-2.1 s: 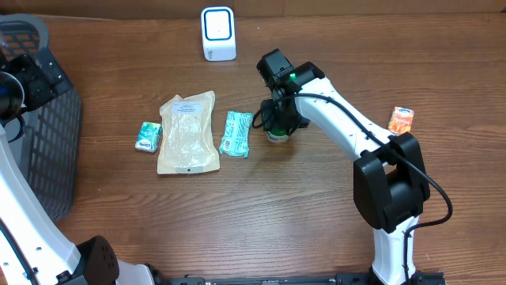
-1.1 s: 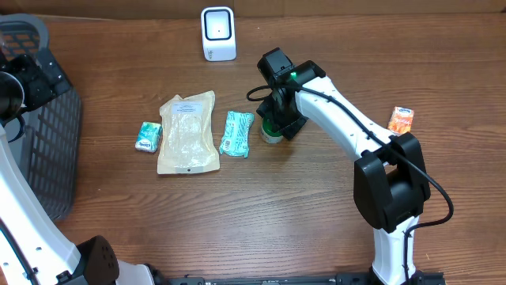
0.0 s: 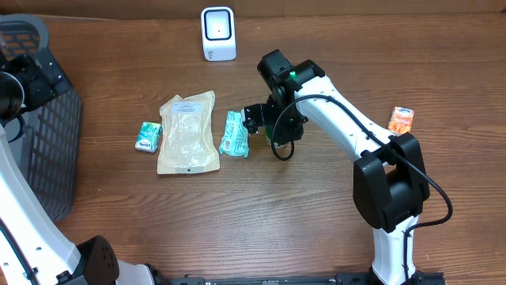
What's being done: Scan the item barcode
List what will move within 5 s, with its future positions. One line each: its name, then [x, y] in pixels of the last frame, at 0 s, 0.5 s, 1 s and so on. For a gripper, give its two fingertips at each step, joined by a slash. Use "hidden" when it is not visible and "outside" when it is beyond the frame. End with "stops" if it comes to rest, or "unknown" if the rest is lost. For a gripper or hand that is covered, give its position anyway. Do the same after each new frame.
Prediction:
white jar with green lid: [278, 131] [278, 131] [278, 131] [278, 131] [278, 131] [278, 131] [278, 131] [278, 131] [280, 131] [267, 122] [236, 96]
robot's right gripper: [285, 142]/[279, 121] [278, 140]/[276, 105] [263, 125]/[295, 105] [270, 133]/[301, 116] [274, 136]/[300, 120] [272, 134]/[298, 118] [272, 134]/[297, 118] [272, 134]/[297, 118] [276, 135]/[294, 123] [267, 129]/[285, 119] [235, 101]/[247, 89]

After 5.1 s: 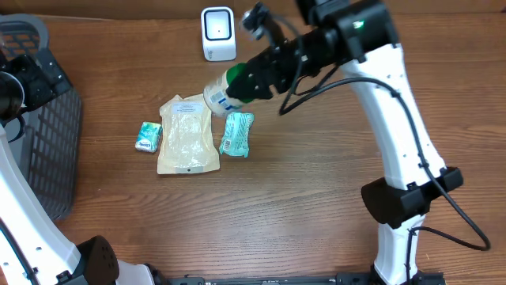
white jar with green lid: [229, 89] [256, 60] [272, 42] hidden hidden hidden hidden [223, 7] [222, 11] [255, 21] [333, 92]
robot's right gripper: [239, 95]/[249, 83] [287, 46]/[288, 43] [273, 53]/[277, 49] [233, 55]/[245, 41] [222, 7]/outside [219, 9]/outside [225, 22]/[228, 2] [229, 19]/outside [227, 28]/[230, 7] [263, 41]/[277, 17] [332, 100]/[348, 87]

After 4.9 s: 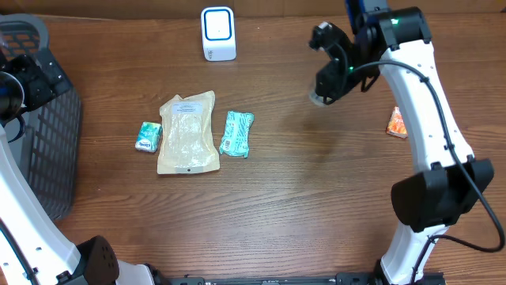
white jar with green lid: [325, 89] [363, 103] [385, 108] [387, 109] stops
teal wipes packet: [236, 134] [236, 134] [236, 134] [236, 134] [236, 134] [236, 134] [236, 134] [237, 134] [244, 132] [251, 130] [256, 129]
robot's right gripper: [325, 95]/[340, 80] [359, 106]/[377, 99] [380, 109]/[401, 103] [377, 112]/[414, 104] [367, 84]/[405, 82] [316, 46]/[338, 50] [238, 100]/[259, 91] [241, 118]/[252, 110] [258, 124]/[258, 124] [271, 111]/[285, 113] [278, 119]/[293, 119]

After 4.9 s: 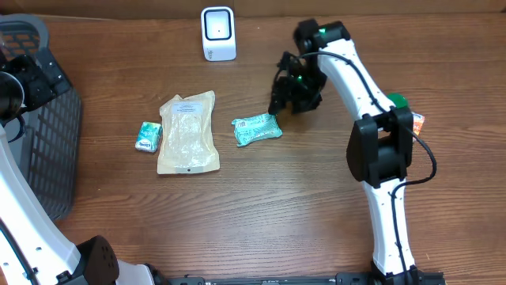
teal wipes packet: [257, 129] [252, 129] [248, 129] [248, 106] [249, 83] hidden hidden hidden hidden [232, 13] [224, 16]
robot's right gripper: [275, 115]/[292, 115] [265, 128]/[277, 130] [261, 132]/[262, 132] [268, 116]/[268, 116] [268, 89]/[268, 89] [268, 86]/[268, 86] [255, 4]/[255, 4] outside [240, 14]/[240, 13] [241, 12]/[241, 12] [235, 16]/[235, 16]

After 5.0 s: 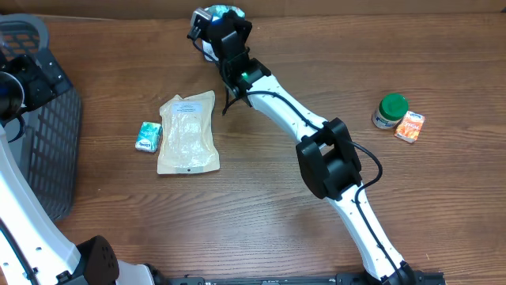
teal wipes packet: [224, 16] hidden [361, 53] [391, 83] [422, 112] [433, 128] stops
robot's right gripper: [235, 16]/[235, 16] [271, 10]/[271, 10] [389, 63]/[389, 63] [448, 89]/[448, 89] [447, 126]/[448, 127] [437, 130]/[446, 141] [422, 93]/[434, 101] [311, 69]/[330, 72] [213, 110]/[233, 108] [196, 122]/[217, 121] [188, 128]/[207, 129]

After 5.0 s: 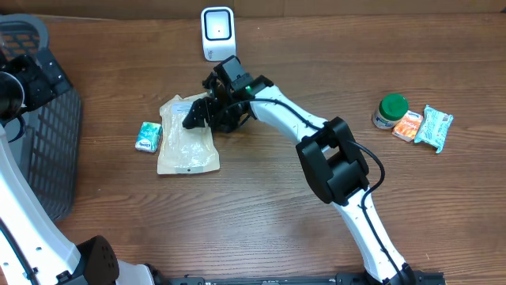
beige food pouch: [188, 134] [195, 136] [202, 138] [293, 139] [282, 142] [268, 142] stops
small teal tissue pack: [148, 137] [140, 138] [132, 139] stops
robot's left gripper: [17, 102]/[65, 75] [17, 102]/[65, 75] [17, 102]/[66, 75] [17, 102]/[65, 75] [17, 102]/[66, 75] [17, 102]/[65, 75] [17, 102]/[65, 75] [17, 102]/[65, 75] [38, 89]/[69, 70] [183, 90]/[183, 90] [256, 129]/[256, 129]
robot's right gripper: [188, 128]/[207, 129] [183, 142]/[188, 142] [215, 137]/[215, 137] [294, 122]/[294, 122] [271, 135]/[284, 127] [237, 155]/[259, 140] [284, 110]/[311, 105] [289, 130]/[311, 130] [287, 133]/[308, 133] stops

